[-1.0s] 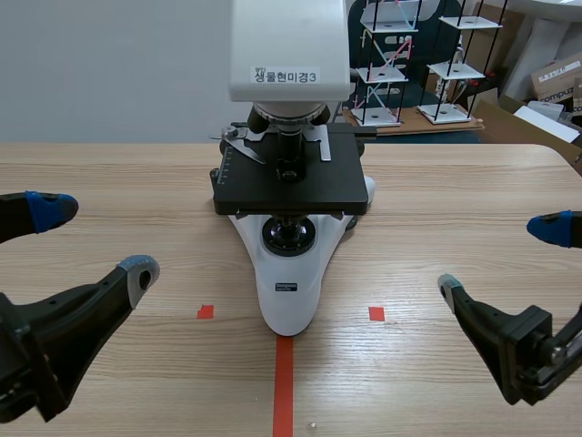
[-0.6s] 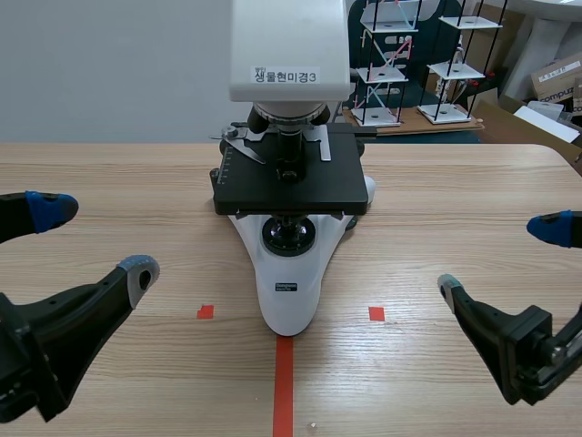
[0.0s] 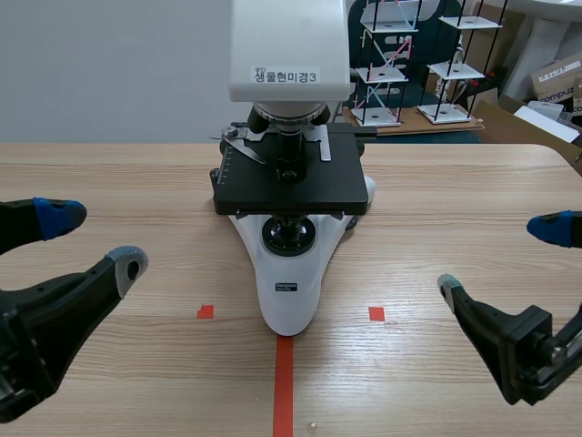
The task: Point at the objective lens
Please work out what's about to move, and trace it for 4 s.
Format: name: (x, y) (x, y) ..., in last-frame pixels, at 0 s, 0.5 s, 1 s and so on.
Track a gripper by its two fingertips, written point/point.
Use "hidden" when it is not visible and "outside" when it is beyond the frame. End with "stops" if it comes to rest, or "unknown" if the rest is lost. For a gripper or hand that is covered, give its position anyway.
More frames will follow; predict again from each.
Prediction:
robot's left gripper: (84, 221)/(128, 251) (148, 203)/(148, 203) (201, 167)/(201, 167) (244, 155)/(244, 155) (252, 156)/(252, 156) stops

